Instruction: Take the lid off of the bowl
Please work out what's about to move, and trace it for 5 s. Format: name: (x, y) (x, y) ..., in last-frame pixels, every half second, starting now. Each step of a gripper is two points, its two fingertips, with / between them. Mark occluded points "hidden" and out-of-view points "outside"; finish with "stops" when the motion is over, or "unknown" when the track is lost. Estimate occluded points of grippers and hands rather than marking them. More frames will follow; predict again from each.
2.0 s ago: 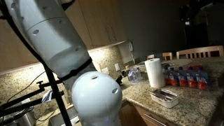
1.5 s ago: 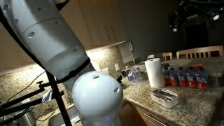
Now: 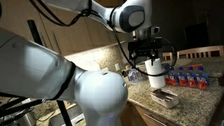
black robot gripper: (134, 67)/(153, 65) (138, 63)/(154, 60) (136, 67)/(152, 63) (133, 74)/(147, 71) (134, 84)/(146, 82) (143, 94)/(153, 89) (150, 96)/(161, 91) (154, 92)/(165, 89) (156, 97)/(168, 92) (157, 98)/(168, 94) (155, 94)/(165, 91)

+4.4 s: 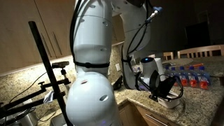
clear plastic lid: (166, 95) (164, 95) (166, 93) (170, 92) (173, 90) (174, 89) (174, 87) (173, 84) (173, 79) (168, 77) (156, 83)
rectangular metal bowl: (166, 98) (164, 99) (167, 98) (170, 97) (174, 96) (175, 96) stops
black robot gripper: (158, 99)/(168, 94) (155, 95)/(165, 91) (158, 92)/(166, 90) (162, 90)/(167, 88) (166, 88)/(168, 87) (166, 85)/(169, 84) (167, 81)/(169, 80) (167, 77)/(170, 77) (169, 71)/(171, 71) (165, 68)/(167, 69) (156, 75)/(158, 76)

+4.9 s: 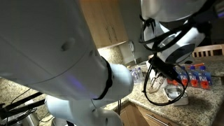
clear plastic lid: (156, 83) (152, 83) (150, 81) (158, 83) (158, 81) (157, 81) (160, 84) (167, 86) (169, 86) (170, 88) (169, 93)
rectangular metal bowl: (176, 96) (176, 96) (176, 96) (176, 96) (176, 96) (176, 96) (176, 96) (177, 96) (179, 96) (182, 96) (183, 96)
black robot gripper: (156, 75)/(159, 76) (153, 76)/(155, 77) (151, 75)/(154, 76) (160, 77)/(162, 78) (160, 75)/(162, 77) (161, 75)/(163, 77) (164, 79)/(166, 81) (170, 81)/(172, 83) (172, 81)/(174, 82) (174, 82)/(175, 84) (171, 82)/(180, 88)

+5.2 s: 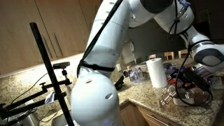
clear plastic lid: (168, 95) (167, 97) (164, 100) stops
black robot gripper: (169, 81)/(182, 90) (169, 81)/(183, 90) (170, 79)/(184, 89) (172, 76)/(185, 87) (172, 73)/(187, 84) (169, 69)/(187, 75) (165, 64)/(185, 65) (164, 62)/(183, 61) (162, 59)/(181, 58) stops

